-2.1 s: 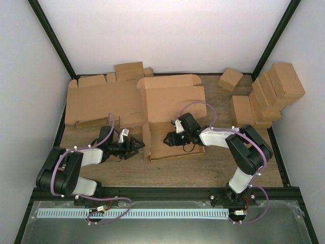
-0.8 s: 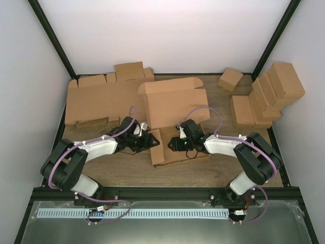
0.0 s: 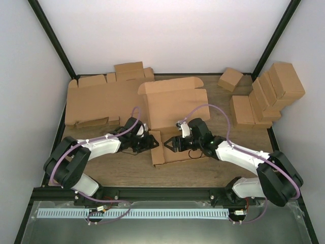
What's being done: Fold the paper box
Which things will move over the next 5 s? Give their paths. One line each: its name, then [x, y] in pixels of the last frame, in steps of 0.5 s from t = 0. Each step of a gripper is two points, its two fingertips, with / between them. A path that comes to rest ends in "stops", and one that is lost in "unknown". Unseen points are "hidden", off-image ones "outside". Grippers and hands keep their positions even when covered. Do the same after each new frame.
robot's right gripper: [164, 144]/[172, 142] [161, 149]/[169, 147] [161, 151]/[169, 149] [161, 151]/[168, 149] [161, 152]/[169, 150] [162, 151]/[169, 149] [162, 151]/[167, 150] [158, 155]/[161, 155] [159, 146]/[161, 145] [156, 153]/[156, 153] [152, 149]/[152, 149]

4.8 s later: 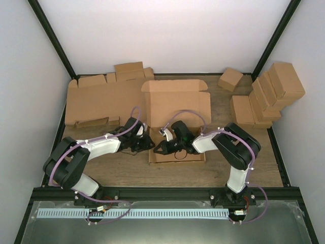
robot's left gripper: [150, 147]/[155, 145] [147, 144]/[149, 144] [143, 141]/[143, 141] [142, 139]/[144, 140] [143, 137]/[145, 137] [145, 136]/[148, 136] [146, 135]/[148, 135] [145, 135]/[148, 135] [142, 137]/[152, 138] [135, 122]/[148, 121] [133, 120]/[146, 119]
robot's right gripper: [154, 151]/[154, 151] [154, 145]/[154, 145] [170, 135]/[171, 135] [181, 132]/[187, 131] [180, 124]/[197, 124] [170, 115]/[187, 111] [151, 117]/[165, 106] [149, 111]/[163, 100] [164, 125]/[179, 118] [167, 131]/[182, 126] [171, 150]/[184, 146]

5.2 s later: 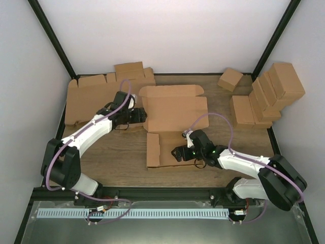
brown cardboard mailer box: [174, 126] [174, 126] [173, 125] [172, 128] [171, 130] [171, 131] [169, 123] [171, 127] [170, 130] [169, 131] [168, 132]
robot's left gripper: [134, 117]/[147, 115] [138, 111]/[145, 110] [143, 108]/[144, 108] [144, 109]/[145, 109] [143, 112]/[143, 112] [142, 113]/[143, 113] [141, 108]/[141, 108] [147, 114]/[148, 114] [146, 121]/[152, 121] [127, 130]/[141, 127] [130, 152]/[139, 147]
robot's right gripper: [172, 153]/[185, 149] [171, 154]/[185, 151] [168, 144]/[182, 141] [191, 109]/[207, 110] [199, 104]/[214, 107] [202, 107]/[203, 107] [198, 99]/[198, 99] [201, 106]/[201, 106] [201, 110]/[201, 110] stops

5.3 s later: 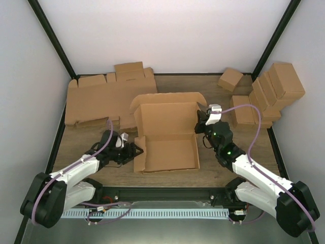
brown cardboard mailer box: [168, 132] [167, 133] [166, 133] [171, 129] [180, 121] [189, 114] [188, 114] [186, 115] [185, 115] [184, 115] [183, 117]
robot's left gripper: [136, 156]/[143, 151] [144, 152]/[148, 150] [141, 150]/[143, 149] [138, 144]/[139, 144] [160, 129]/[161, 129] [162, 120]/[163, 120] [155, 124]/[163, 122] [142, 119]/[153, 117] [155, 94]/[161, 94] [159, 97]/[160, 97] [157, 102]/[158, 102]
robot's right gripper: [198, 111]/[198, 111] [197, 112]/[197, 111] [198, 114]/[198, 114] [199, 116]/[199, 116] [218, 109]/[219, 109] [219, 103]/[219, 103] [215, 105]/[216, 105] [215, 105]/[215, 105] [213, 104]/[213, 104] [212, 104]/[212, 104] [208, 107]/[209, 107]

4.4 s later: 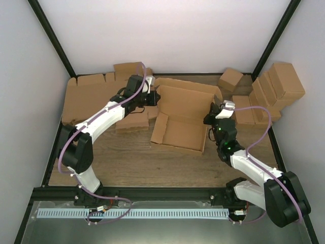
brown cardboard mailer box: [184, 115] [183, 117] [181, 119] [179, 121] [179, 119] [179, 120] [178, 120] [178, 121] stops
robot's left gripper: [159, 97]/[160, 97] [158, 101]/[158, 101] [155, 112]/[155, 112] [140, 120]/[153, 120] [142, 112]/[155, 116] [152, 114]/[161, 116] [152, 119]/[159, 120] [149, 118]/[157, 119] [148, 122]/[155, 122] [144, 123]/[155, 124] [164, 111]/[177, 124]
robot's right gripper: [212, 104]/[212, 104] [209, 106]/[209, 106] [205, 118]/[205, 118] [204, 127]/[204, 127] [203, 130]/[203, 130] [190, 138]/[203, 139] [186, 135]/[200, 136] [195, 119]/[208, 122] [201, 129]/[205, 131] [199, 125]/[208, 128] [197, 120]/[209, 124]

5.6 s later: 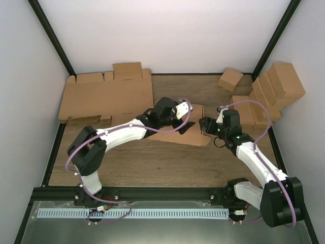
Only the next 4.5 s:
brown cardboard mailer box: [178, 123] [178, 123] [178, 123] [178, 123] [178, 124] [177, 124] [175, 123] [173, 122] [173, 122] [172, 118]
robot's left gripper: [184, 108]/[194, 123] [169, 112]/[182, 127] [148, 125]/[163, 134] [140, 136]/[155, 139] [143, 125]/[154, 123] [151, 123]/[159, 122] [149, 124]/[156, 123] [147, 129]/[153, 127] [148, 130]/[153, 124] [146, 122]/[148, 117]
robot's right gripper: [200, 120]/[213, 124] [199, 123]/[211, 126] [193, 114]/[207, 115] [185, 104]/[199, 104] [193, 122]/[206, 126] [192, 131]/[201, 134] [194, 130]/[201, 132] [194, 119]/[202, 122] [195, 112]/[202, 118] [196, 101]/[200, 109]

